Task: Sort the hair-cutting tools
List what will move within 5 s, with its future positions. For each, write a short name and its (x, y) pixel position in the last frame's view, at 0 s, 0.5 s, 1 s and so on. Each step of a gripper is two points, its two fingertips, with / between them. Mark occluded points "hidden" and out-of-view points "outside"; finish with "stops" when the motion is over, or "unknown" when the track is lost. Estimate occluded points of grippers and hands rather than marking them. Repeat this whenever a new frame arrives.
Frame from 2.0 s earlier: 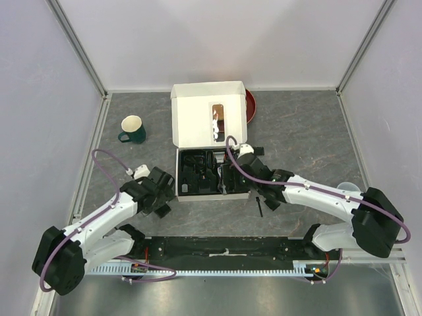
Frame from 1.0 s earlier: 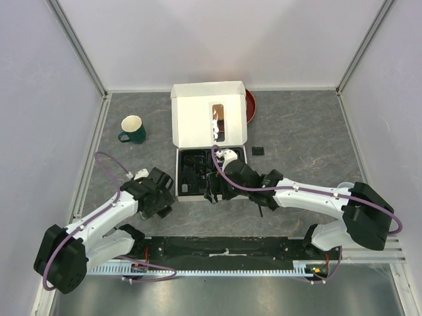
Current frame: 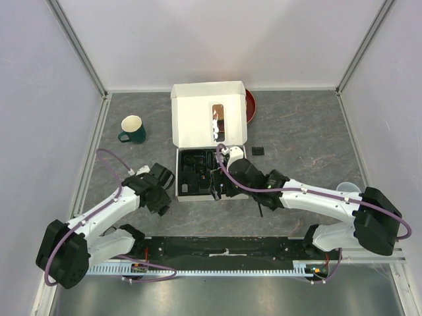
black ribbed comb guard: (162, 209) (162, 208) (165, 206) hidden hidden hidden (165, 206) (165, 206) (171, 209) (179, 212) hidden
robot's left gripper: (160, 208)/(167, 204) (161, 206)/(167, 203) (160, 203)/(168, 198) (148, 193)/(161, 184) (125, 173)/(140, 160) (101, 174)/(119, 159) (99, 177)/(116, 163) (92, 179)/(110, 163) (95, 180)/(112, 164) stops
robot's right gripper: (210, 190)/(229, 182) (210, 189)/(229, 182) (209, 190)/(227, 184) (186, 204)/(205, 198) (159, 204)/(180, 207) (157, 201)/(176, 208) (160, 193)/(178, 201) (162, 196)/(178, 203) (172, 200)/(189, 203) (181, 205)/(199, 207) (194, 213)/(211, 209)

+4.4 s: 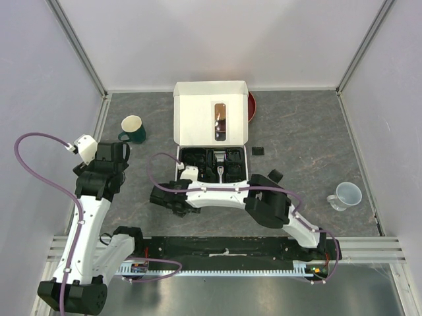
robot's left gripper: (96, 179)/(113, 164) (96, 179)/(114, 164) (96, 179)/(114, 164) (97, 179)/(114, 164) (98, 178)/(115, 163) (100, 177)/(117, 162) (116, 176)/(134, 163) (125, 177)/(145, 165) stops
robot's right gripper: (179, 204)/(196, 206) (193, 212)/(210, 209) (192, 216)/(210, 211) (190, 218)/(208, 214) (192, 217)/(204, 215) (193, 208)/(206, 206) (192, 181)/(206, 179) (200, 168)/(213, 165) (200, 175)/(212, 172) (198, 180)/(210, 178) (198, 180)/(210, 178)

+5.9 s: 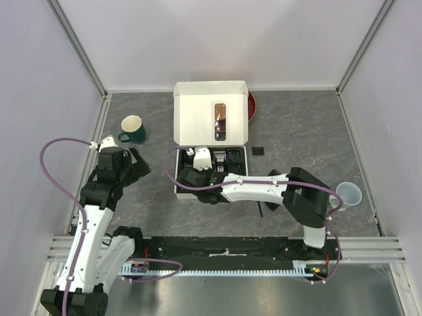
thin black cleaning brush: (259, 207) (259, 207) (259, 207) (259, 207) (259, 207) (259, 207) (259, 207) (258, 207) (256, 201) (255, 194) hidden
robot's right gripper: (197, 180)/(209, 178) (201, 178)/(204, 178) (201, 178)/(205, 177) (216, 157)/(240, 156) (251, 185)/(263, 184) (255, 201)/(266, 200) (256, 206)/(262, 205) (257, 205)/(257, 205) (259, 201)/(259, 201) (247, 181)/(247, 181) (200, 176)/(200, 176)

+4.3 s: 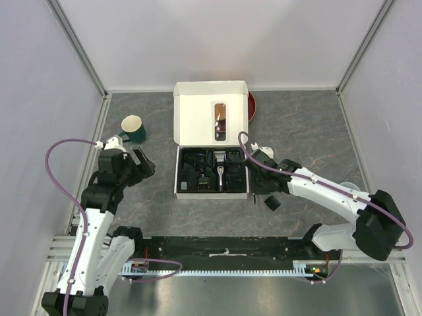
robot's right gripper: (255, 191)/(255, 191) (221, 174)/(221, 174) (193, 173)/(193, 173) (192, 173)/(192, 173) (193, 173)/(193, 173) (193, 177)/(193, 177) stops

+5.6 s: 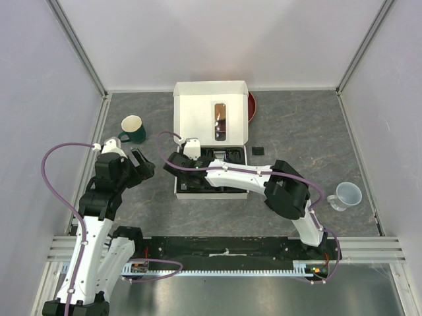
black square comb guard: (272, 203) (272, 203) (272, 203) (272, 203) (272, 203) (272, 203) (270, 199) (265, 190) (260, 180) (251, 171) (247, 170)
robot's left gripper: (134, 174)/(152, 165) (134, 174)/(152, 165) (135, 175)/(153, 166) (135, 175)/(153, 166) (134, 174)/(152, 165) (134, 174)/(152, 165) (134, 175)/(153, 165) (140, 171)/(158, 164) (187, 170)/(197, 172) (228, 178)/(239, 182) (243, 164)/(251, 167)
robot's right gripper: (191, 175)/(191, 175) (200, 155)/(207, 155) (241, 163)/(264, 168) (264, 180)/(285, 191) (270, 191)/(285, 204) (266, 198)/(281, 210) (267, 198)/(280, 209) (269, 197)/(278, 206) (260, 177)/(268, 186) (250, 164)/(257, 174) (246, 162)/(253, 172)

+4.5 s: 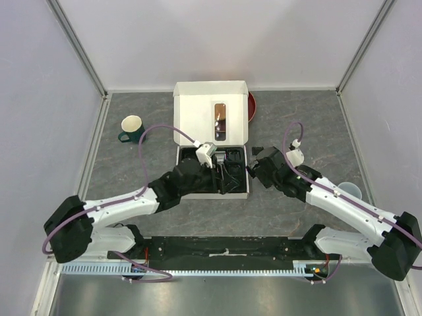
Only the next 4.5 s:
black square comb guard: (251, 171) (247, 170) (243, 169) (232, 171) (227, 175) (226, 179) (226, 180) (227, 180) (230, 180) (230, 179)
robot's left gripper: (227, 178)/(239, 182) (243, 164)/(251, 167) (248, 164)/(248, 164) (238, 171)/(238, 171) (230, 181)/(230, 181) (230, 182)/(230, 182) (227, 178)/(227, 178) (231, 179)/(231, 179) (234, 181)/(234, 181) (235, 178)/(235, 178)
robot's right gripper: (250, 164)/(258, 174) (246, 163)/(253, 172) (247, 161)/(253, 171) (248, 157)/(264, 171) (248, 158)/(267, 163) (227, 170)/(242, 168) (231, 170)/(245, 171) (251, 160)/(269, 165) (254, 165)/(271, 171) (252, 168)/(270, 173)

